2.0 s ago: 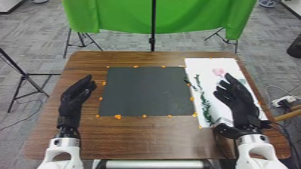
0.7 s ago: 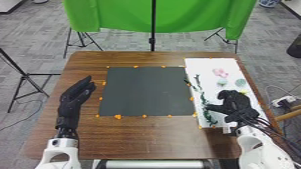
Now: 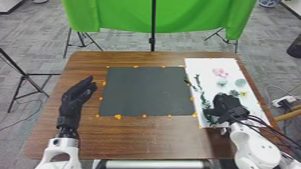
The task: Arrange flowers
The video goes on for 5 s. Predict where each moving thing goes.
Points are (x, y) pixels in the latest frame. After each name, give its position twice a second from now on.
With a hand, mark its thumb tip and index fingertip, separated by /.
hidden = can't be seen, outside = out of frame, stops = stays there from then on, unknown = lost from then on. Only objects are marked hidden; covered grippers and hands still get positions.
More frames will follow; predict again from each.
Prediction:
leafy green sprig: (206, 109) (206, 110) (207, 99) (155, 100) (126, 98) (121, 103) (120, 105) stops
left robot hand: (90, 91)/(95, 83) (90, 91)/(95, 83) (87, 91)/(91, 84) (72, 93)/(71, 86) (79, 93)/(78, 86) (87, 90)/(86, 84) (91, 90)/(90, 84) stops
right robot hand: (204, 111)/(214, 104) (206, 114)/(208, 106) (206, 99)/(210, 94) (154, 98)/(157, 92) (125, 95)/(127, 88) (121, 100)/(123, 93) (120, 103)/(126, 96) (118, 106)/(126, 98) (113, 105)/(122, 98) (143, 74)/(151, 67) (201, 91)/(213, 84)

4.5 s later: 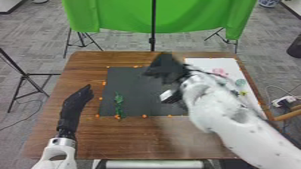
thin branched sprig with olive buds: hidden hidden (246, 114) (246, 114) (245, 113) (206, 99) (159, 97) (135, 100) (134, 102) stops
left robot hand: (91, 92)/(90, 85) (90, 92)/(89, 85) (89, 92)/(88, 85) (89, 92)/(88, 86) (90, 92)/(88, 86) (91, 93)/(89, 86) (93, 93)/(91, 87) (95, 94)/(94, 88) (98, 95)/(97, 88) stops
right robot hand: (143, 74)/(151, 67) (201, 91)/(213, 84) (259, 108)/(274, 100) (249, 112)/(262, 106) (249, 113)/(255, 109) (212, 99)/(217, 95) (163, 97)/(167, 93) (139, 96)/(144, 92) (136, 93)/(144, 88) (137, 99)/(147, 94) (140, 98)/(152, 94)

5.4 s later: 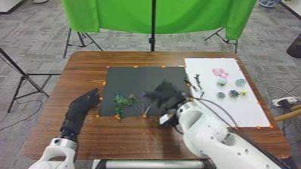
forked dark green sprig: (195, 85) (195, 85) (195, 85) (195, 86) (193, 87) (191, 87) (191, 87) (191, 88) (191, 88) (185, 84) (173, 94)
right robot hand: (144, 94)/(156, 88) (178, 87)/(191, 79) (187, 84)/(200, 77) (186, 87)/(192, 80) (184, 83)/(188, 77) (180, 84)/(186, 78) (180, 90)/(190, 82) (183, 92)/(192, 84) (185, 91)/(189, 85) (181, 85)/(183, 80) (171, 92)/(173, 87)

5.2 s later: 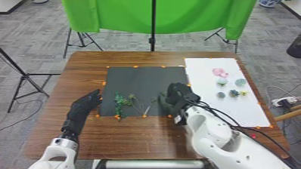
small round blue flower: (221, 95) (221, 95) hidden (221, 95) (221, 95) hidden hidden hidden hidden (110, 106) (109, 106)
left robot hand: (100, 96)/(99, 90) (101, 96)/(100, 90) (101, 96)/(100, 90) (101, 96)/(100, 90) (101, 96)/(100, 89) (96, 95)/(94, 88) (84, 92)/(80, 85) (72, 90)/(65, 81) (73, 93)/(65, 85) (75, 94)/(68, 86) (77, 95)/(70, 87)
right robot hand: (166, 100)/(168, 95) (162, 102)/(168, 96) (183, 81)/(191, 75) (213, 82)/(222, 75) (217, 93)/(226, 87) (196, 97)/(200, 92) (152, 93)/(153, 88) (108, 89)/(106, 84) (110, 97)/(106, 91) (108, 99)/(105, 90) (130, 69)/(134, 59)

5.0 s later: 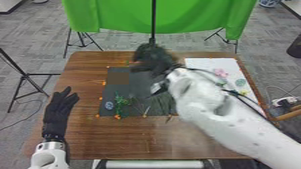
blue-green ruffled flower: (234, 93) hidden hidden (222, 82) hidden hidden hidden hidden hidden hidden (122, 85)
left robot hand: (77, 95)/(70, 87) (77, 94)/(71, 86) (77, 92)/(73, 84) (76, 92)/(73, 84) (76, 93)/(74, 86) (77, 93)/(74, 86) (78, 93)/(75, 86) stops
right robot hand: (130, 69)/(134, 59) (178, 82)/(182, 75) (226, 95)/(231, 92) (222, 86)/(226, 81) (163, 81)/(163, 75) (140, 82)/(140, 76) (130, 85)/(129, 78) (120, 87)/(118, 79) (160, 92)/(161, 83) (200, 96)/(204, 87) (232, 99)/(239, 89)

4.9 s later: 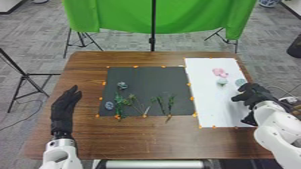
right robot hand: (232, 99)/(238, 90) (235, 99)/(240, 88) (239, 93)/(244, 84) (243, 99)/(245, 93) (241, 82)/(244, 77) (204, 66)/(206, 61) (136, 76)/(138, 70) (121, 91)/(123, 85) (123, 94)/(125, 88) (124, 94)/(128, 86) (125, 90)/(131, 82)

